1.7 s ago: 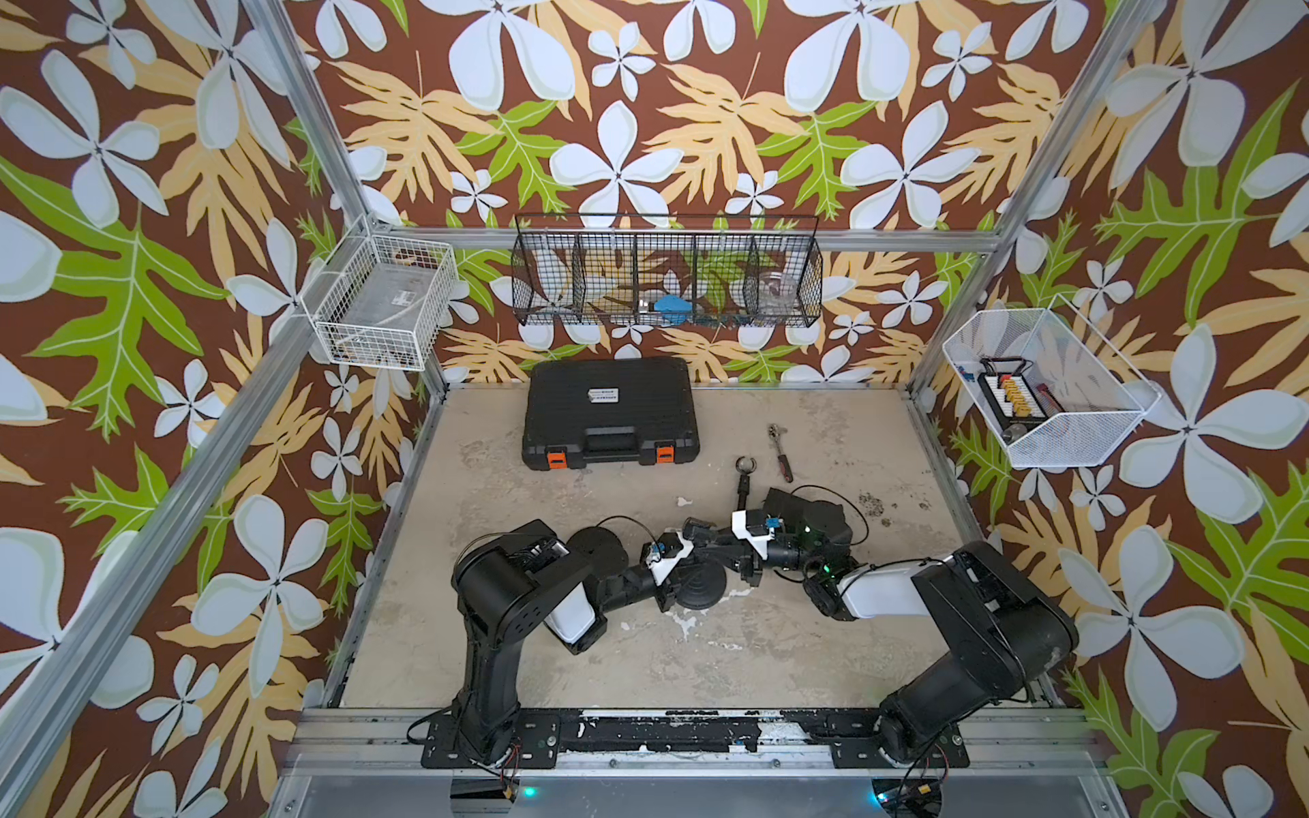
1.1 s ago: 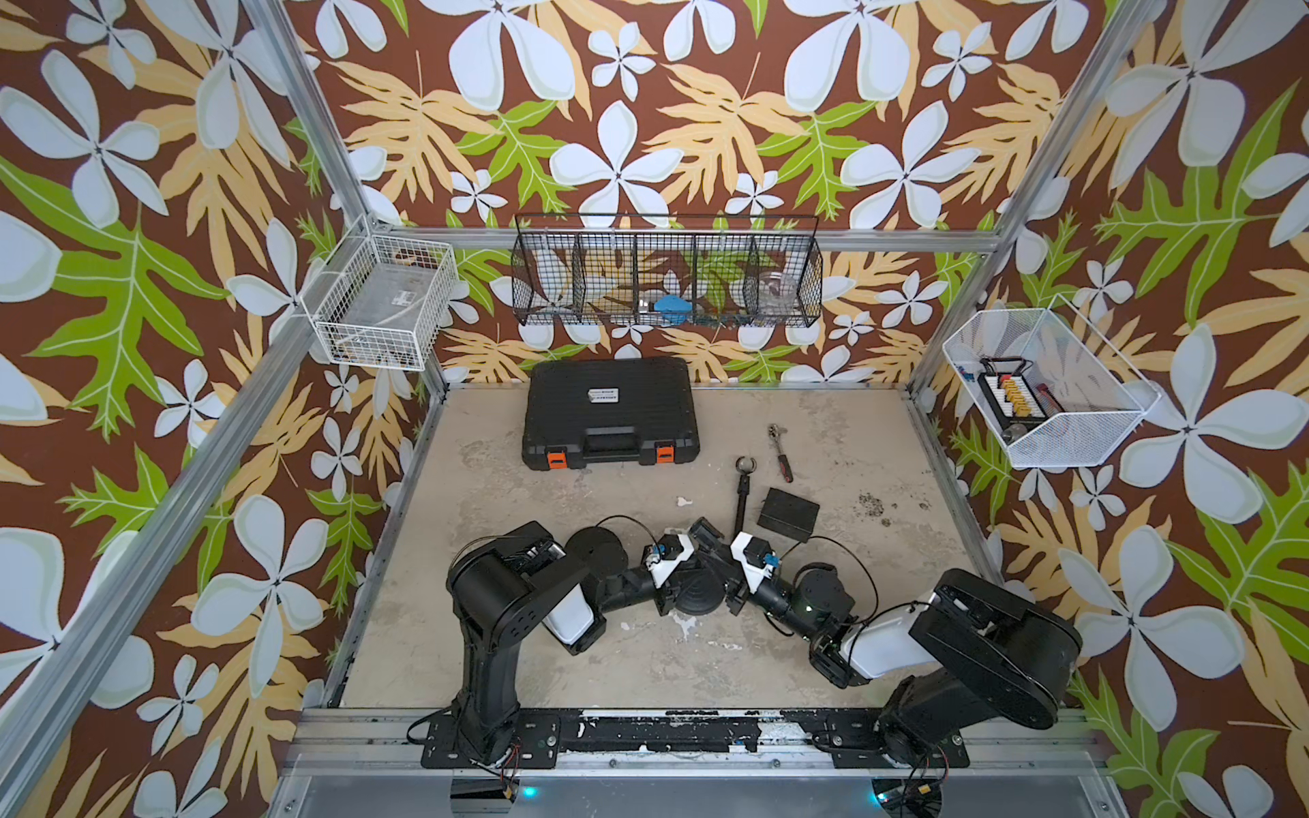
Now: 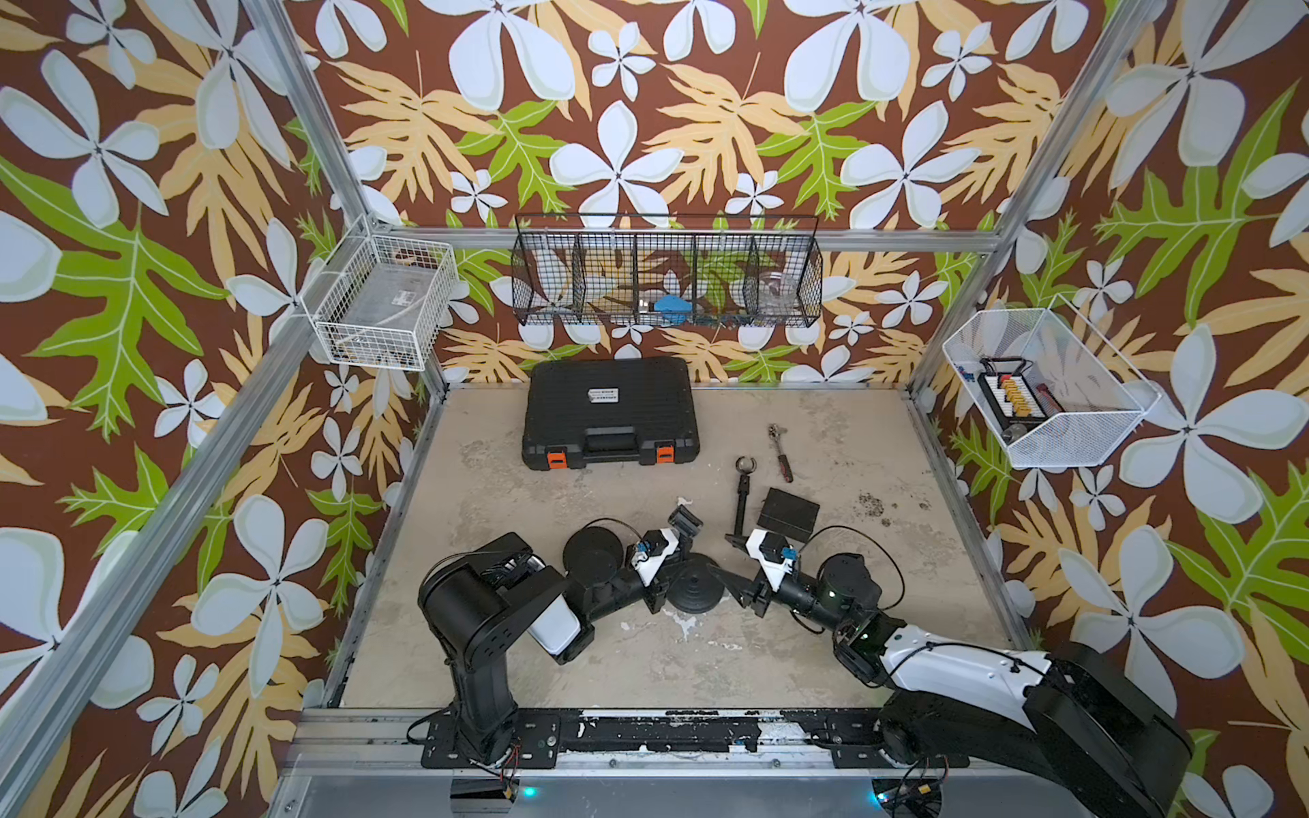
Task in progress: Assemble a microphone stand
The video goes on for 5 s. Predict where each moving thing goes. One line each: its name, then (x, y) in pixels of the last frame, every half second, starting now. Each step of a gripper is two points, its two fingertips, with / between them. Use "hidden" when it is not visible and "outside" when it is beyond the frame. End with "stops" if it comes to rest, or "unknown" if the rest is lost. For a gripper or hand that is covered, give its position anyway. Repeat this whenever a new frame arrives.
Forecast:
robot's right gripper: (709, 567)/(725, 539) (711, 576)/(726, 552) (722, 574)/(736, 559) (719, 579)/(725, 576) (731, 574)/(733, 574) (710, 580)/(711, 579) (710, 561)/(727, 546) (691, 572)/(702, 547) (681, 548)/(685, 536) stops

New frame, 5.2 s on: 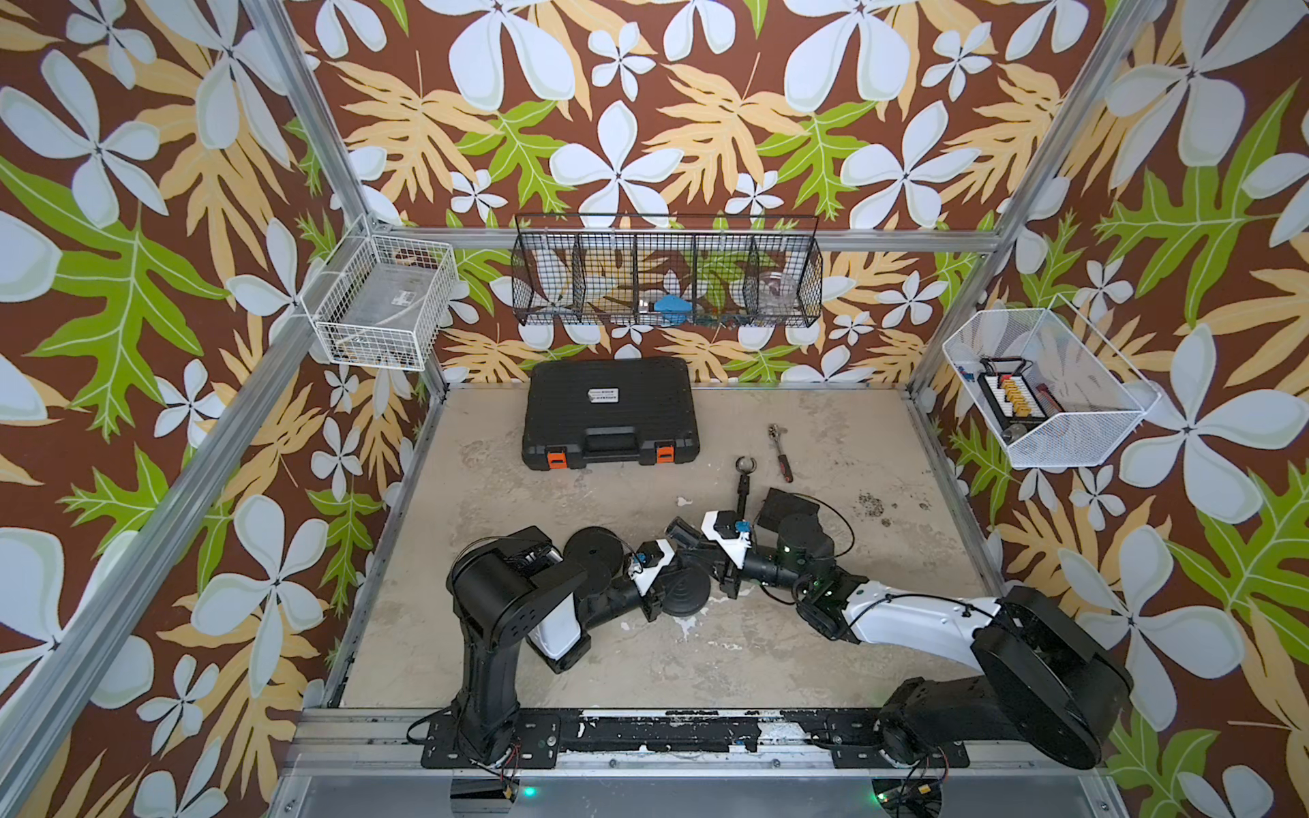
robot's right gripper: (679, 551)/(682, 543) (680, 558)/(683, 550) (684, 553)/(689, 547) (677, 546)/(684, 541) (676, 549)/(687, 540) (696, 572)/(708, 545) (686, 556)/(690, 531) (680, 556)/(679, 535) (680, 550)/(679, 542) (688, 554)/(689, 544) (685, 555)/(691, 547)

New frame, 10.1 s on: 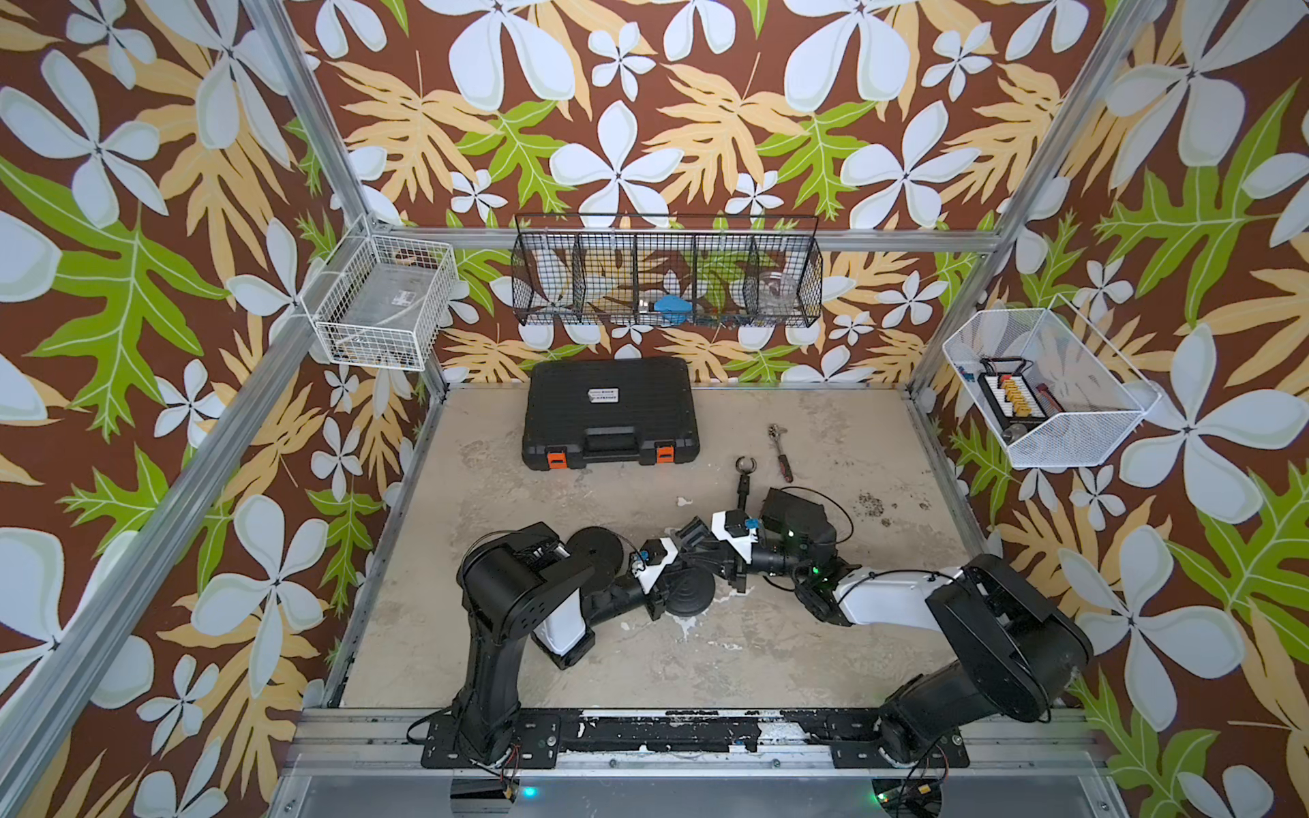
robot's right gripper: (684, 556)/(686, 546) (686, 558)/(693, 549) (685, 551)/(694, 545) (682, 564)/(707, 542) (696, 558)/(705, 531) (682, 549)/(684, 542) (682, 551)/(687, 543) (683, 544)/(690, 539) (686, 562)/(711, 535) (688, 556)/(694, 527) (685, 558)/(684, 538)

